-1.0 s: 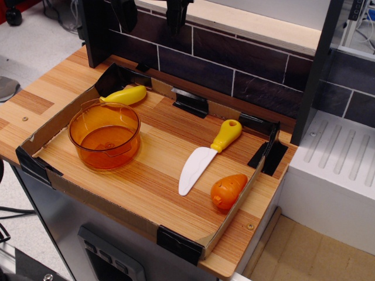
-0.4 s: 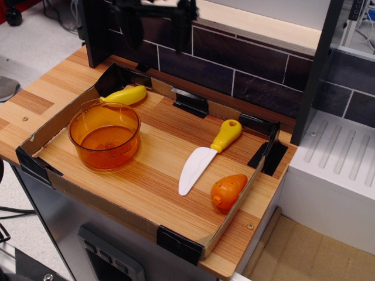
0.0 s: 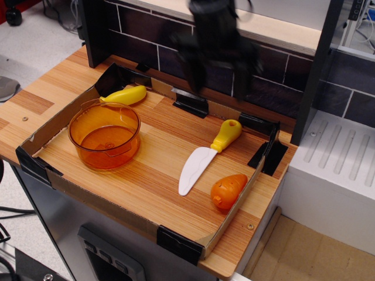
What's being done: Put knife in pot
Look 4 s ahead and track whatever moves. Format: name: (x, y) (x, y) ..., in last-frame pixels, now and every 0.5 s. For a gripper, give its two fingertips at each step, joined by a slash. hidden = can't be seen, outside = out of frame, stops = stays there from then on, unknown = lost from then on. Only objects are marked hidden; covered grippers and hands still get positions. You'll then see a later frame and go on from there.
toy knife with yellow handle and white blade: (209, 156) (209, 156) (209, 156) (190, 144) (159, 124) (128, 104) (93, 108) (79, 129) (90, 139)
black robot gripper: (197, 92)/(241, 100) (212, 130)/(254, 141) (210, 139)/(247, 149) (196, 128)/(227, 135) (167, 108)/(197, 115) (139, 89)/(167, 95) (107, 91)/(133, 97) (96, 113)/(121, 121) (80, 105)/(122, 117)

